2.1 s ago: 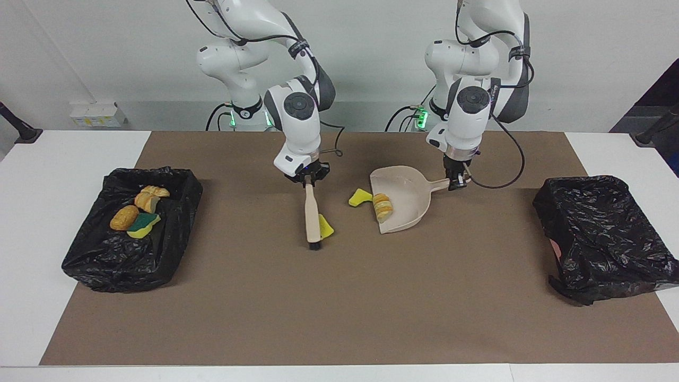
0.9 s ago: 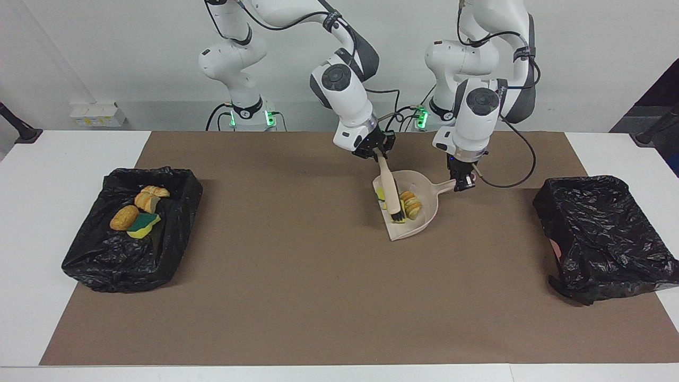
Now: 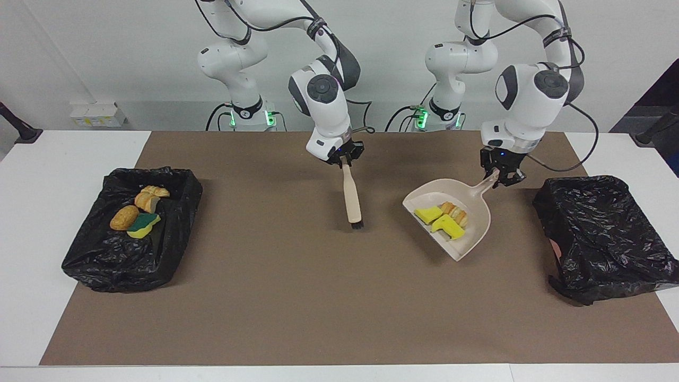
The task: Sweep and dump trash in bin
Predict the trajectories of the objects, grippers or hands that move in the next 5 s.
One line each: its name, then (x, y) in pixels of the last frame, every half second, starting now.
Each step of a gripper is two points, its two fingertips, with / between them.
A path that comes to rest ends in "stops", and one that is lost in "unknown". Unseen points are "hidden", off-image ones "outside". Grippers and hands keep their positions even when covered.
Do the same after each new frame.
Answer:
beige hand brush: (351, 193) (359, 174) (359, 168) stops
beige dustpan: (451, 215) (498, 214) (576, 199) (629, 188) (650, 197) (652, 201) (655, 204) (653, 209) (586, 222) (526, 233) (479, 239)
yellow sponge piece: (428, 214) (474, 217) (552, 204) (600, 192) (618, 201) (611, 207) (604, 214) (597, 220) stops
yellow sponge piece: (448, 226) (502, 227) (584, 212) (635, 201) (655, 213) (648, 226) (640, 238) (633, 249) stops
striped bread piece: (454, 213) (501, 212) (578, 196) (631, 186) (653, 196) (627, 205) (601, 214) (576, 223) stops
robot's left gripper: (486, 181)/(494, 187) (526, 171)/(536, 177) (591, 151)/(603, 156) (668, 138)/outside outside outside outside outside (653, 161)/(669, 166) (518, 175)/(531, 179) (441, 188)/(453, 191)
robot's right gripper: (342, 167)/(349, 165) (353, 151)/(360, 150) (351, 148)/(362, 148) (338, 146)/(365, 147) (291, 152)/(323, 148) (211, 160)/(246, 155) (145, 155)/(182, 153) (132, 140)/(170, 140) (143, 143)/(181, 142) stops

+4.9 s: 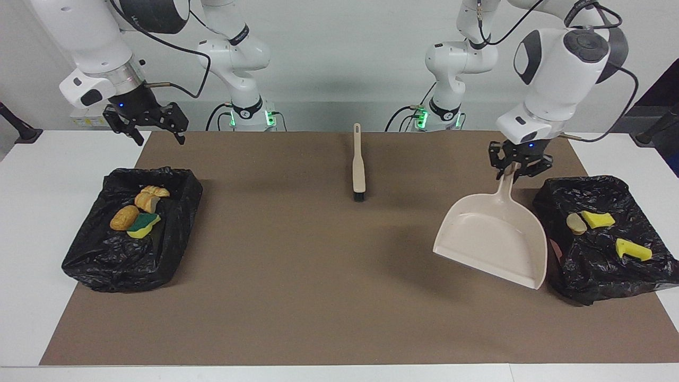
beige dustpan: (493, 237) (426, 249) (394, 266) (369, 280) stops
robot's left gripper: (455, 185)/(466, 188) (391, 213)/(401, 215) (368, 222)/(378, 222) (359, 229)/(369, 229) (357, 229)/(371, 229) (377, 214)/(407, 212) (431, 200)/(463, 197) (491, 169)/(525, 169) (519, 142)/(553, 141) (526, 126)/(563, 126) (527, 126)/(563, 126)

